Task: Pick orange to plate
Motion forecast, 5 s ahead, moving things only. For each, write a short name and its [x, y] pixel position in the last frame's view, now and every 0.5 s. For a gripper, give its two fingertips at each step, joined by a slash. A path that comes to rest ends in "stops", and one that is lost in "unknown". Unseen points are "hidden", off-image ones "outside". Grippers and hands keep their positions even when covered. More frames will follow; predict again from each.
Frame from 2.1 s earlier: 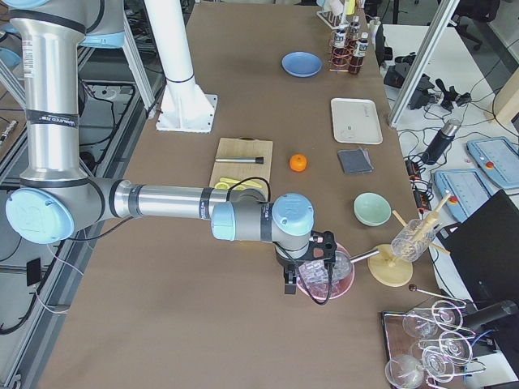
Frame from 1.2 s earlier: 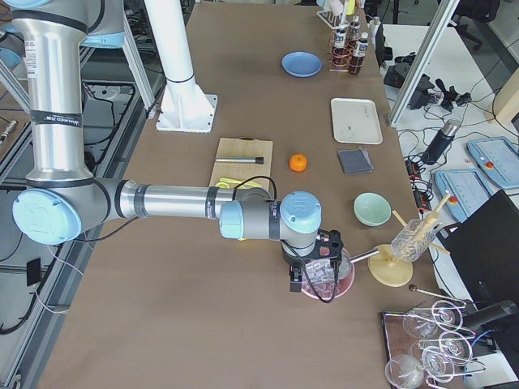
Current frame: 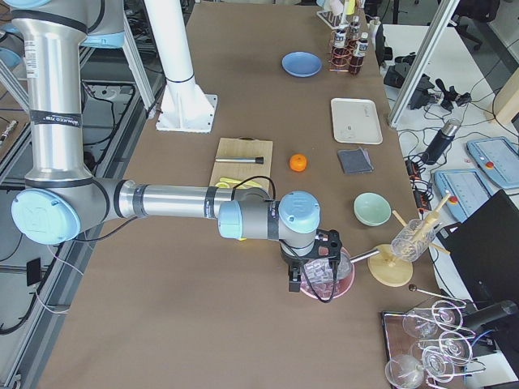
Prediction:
robot's left gripper: outside outside outside outside outside outside outside outside outside/[301, 1] [310, 9]/[308, 16] [305, 29]/[305, 33]
robot's right gripper: [295, 254]/[294, 284] [295, 254]/[295, 284] [295, 255]/[295, 285] [295, 255]/[295, 285] [295, 255]/[295, 285] [295, 255]/[294, 285] [295, 255]/[294, 286] [295, 255]/[294, 285] [297, 251]/[296, 281] [310, 230]/[310, 258] [321, 204]/[320, 230]

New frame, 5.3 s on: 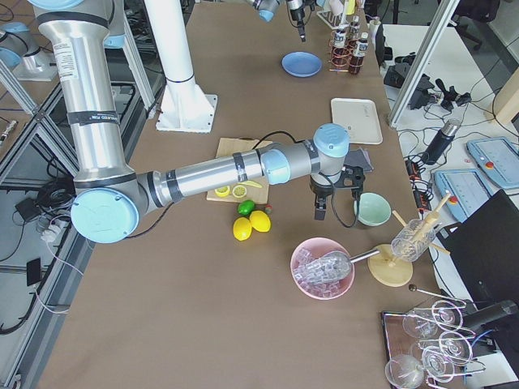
blue plate: [302, 64] [302, 64] [302, 64] [302, 64] [305, 63] [308, 66] [300, 83] [291, 100] [291, 107] [292, 112] [292, 113]
robot's left gripper: [303, 38]/[302, 43] [299, 51]/[299, 56] [298, 55]/[298, 59] [299, 57]/[299, 57] [303, 53]/[303, 53] [305, 55]/[305, 55] [292, 78]/[292, 78] [284, 93]/[284, 93] [286, 98]/[286, 98] [287, 90]/[291, 95] [287, 88]/[291, 94]
robot's right gripper: [320, 194]/[319, 218] [319, 183]/[316, 207] [319, 181]/[316, 204] [318, 181]/[315, 204] [319, 178]/[317, 201] [320, 162]/[318, 183] [313, 141]/[312, 159] [307, 137]/[305, 154] [302, 137]/[300, 153] [299, 142]/[297, 158] [300, 153]/[299, 168]

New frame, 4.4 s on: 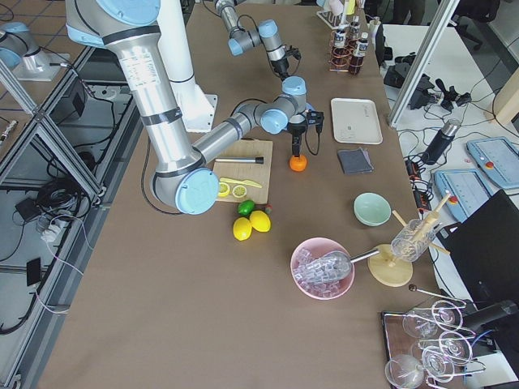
orange: [298, 163] [298, 162] [298, 162] [298, 161] [301, 141] [302, 125] [297, 121] [293, 117] [289, 114] [289, 113] hidden
robot's left gripper: [288, 92]/[291, 96] [287, 88]/[291, 94] [287, 88]/[292, 94] [288, 88]/[293, 93] [296, 77]/[298, 84] [298, 63]/[299, 70] [301, 59]/[302, 65] [301, 58]/[302, 65] [301, 58]/[302, 65] [297, 58]/[299, 64] [293, 48]/[293, 54]
robot's right gripper: [299, 140]/[297, 156] [300, 151]/[299, 167] [300, 157]/[299, 172] [299, 157]/[298, 169] [305, 137]/[305, 149] [302, 116]/[302, 127] [296, 110]/[296, 121] [290, 113]/[291, 122] [289, 110]/[289, 121] [292, 101]/[291, 114] [293, 98]/[292, 111]

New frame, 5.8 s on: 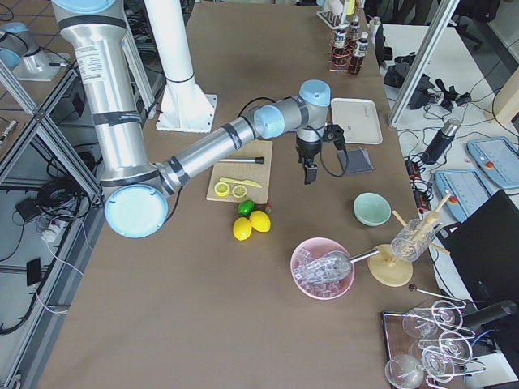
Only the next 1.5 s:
robot's left gripper: outside/[297, 7] outside outside outside
robot's right gripper: [301, 165]/[307, 184] [292, 219]/[297, 246] [284, 237]/[288, 266] [279, 243]/[281, 273]

